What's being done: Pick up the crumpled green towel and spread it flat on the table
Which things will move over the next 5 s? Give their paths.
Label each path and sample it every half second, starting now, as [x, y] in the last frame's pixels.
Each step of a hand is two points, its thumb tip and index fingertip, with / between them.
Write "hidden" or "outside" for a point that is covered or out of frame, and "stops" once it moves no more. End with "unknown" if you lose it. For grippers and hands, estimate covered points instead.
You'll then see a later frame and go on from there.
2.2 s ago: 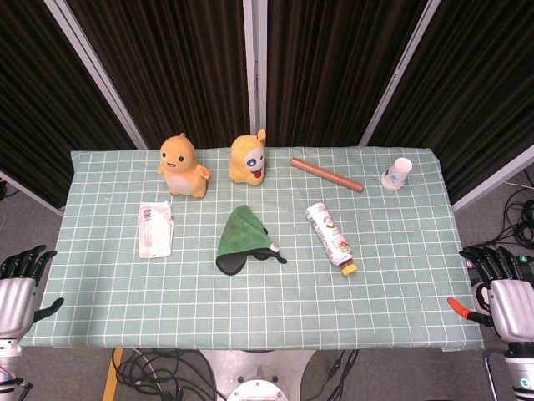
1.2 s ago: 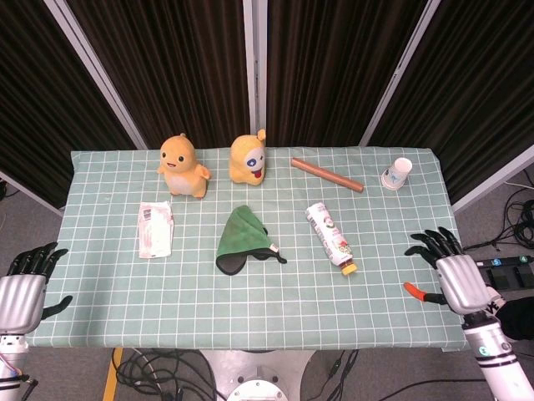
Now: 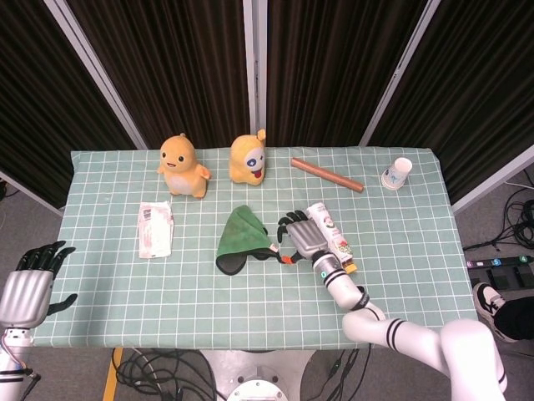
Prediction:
green towel: [245, 241] [245, 241] [247, 241] [246, 240] [245, 239] [245, 236] [243, 233] [239, 228] [230, 222] [219, 216] [216, 216]
left hand: [77, 295]/[75, 249] [74, 297]/[72, 250] [80, 295]/[78, 248] [100, 282]/[98, 237] [131, 265]/[130, 223] [169, 256]/[170, 218] [197, 249]/[194, 215] [211, 241]/[204, 215] [214, 234]/[205, 214] [213, 233]/[204, 214] [210, 238]/[202, 217]
right hand: [282, 259]/[279, 241] [270, 255]/[268, 238] [272, 247]/[270, 238] [266, 237]/[264, 229] [256, 223]/[252, 214] [243, 209]/[239, 199] [236, 197]/[233, 187] [227, 193]/[224, 183] [215, 190]/[212, 179] [206, 187]/[200, 173] [202, 189]/[196, 175]

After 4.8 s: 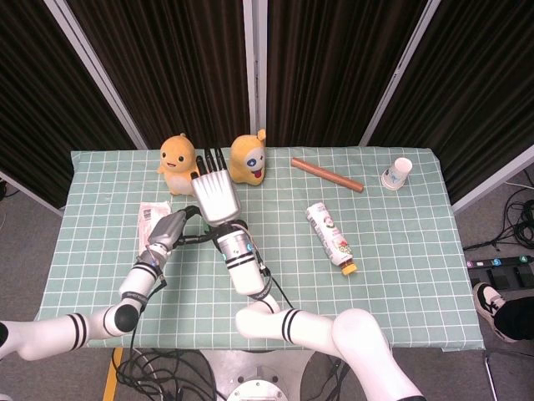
green towel: [214, 214] [217, 219] [218, 221] [220, 220] [224, 218] [223, 207] [227, 199] [228, 218] [239, 242] [245, 256] [252, 272]
left hand: [212, 236]/[203, 216] [206, 243]/[202, 220] [200, 246]/[197, 229] [194, 244]/[192, 234] [183, 238]/[180, 232] [172, 208]/[167, 203] [166, 201]/[161, 195] [172, 237]/[168, 232] [180, 270]/[177, 264] [184, 287]/[181, 281] [191, 300]/[193, 275]
right hand: [200, 189]/[194, 175] [204, 189]/[199, 175] [219, 199]/[215, 185] [228, 200]/[225, 188] [243, 204]/[241, 192] [248, 193]/[248, 182] [255, 184]/[252, 173] [270, 221]/[265, 211] [286, 254]/[283, 245] [293, 273]/[290, 264] [289, 289]/[286, 264]

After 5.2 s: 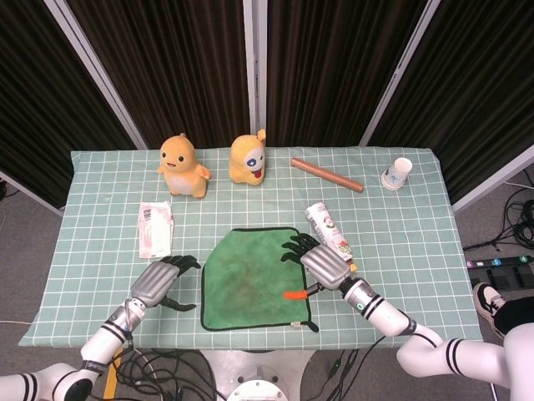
left hand: [195, 306]/[200, 267] [174, 273]/[181, 237] [184, 259]/[190, 221] [198, 253]/[207, 217] [210, 254]/[224, 218] [224, 258]/[239, 221] [236, 262]/[250, 228] [239, 269]/[246, 240] [239, 263]/[235, 244] [225, 254]/[224, 245] [210, 245]/[215, 230]
right hand: [285, 295]/[282, 259] [301, 248]/[305, 204] [307, 239]/[311, 195] [310, 238]/[315, 192] [314, 236]/[319, 191] [316, 235]/[321, 190] [318, 234]/[324, 189] stops

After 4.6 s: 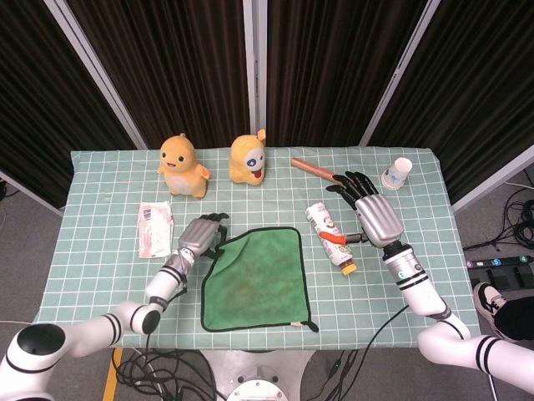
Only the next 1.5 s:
left hand: [223, 251]/[220, 244] [207, 244]/[214, 227] [194, 231]/[202, 191] [128, 224]/[124, 179]
right hand: [320, 234]/[326, 189] [321, 235]/[327, 189] [331, 233]/[337, 185] [382, 238]/[390, 191]

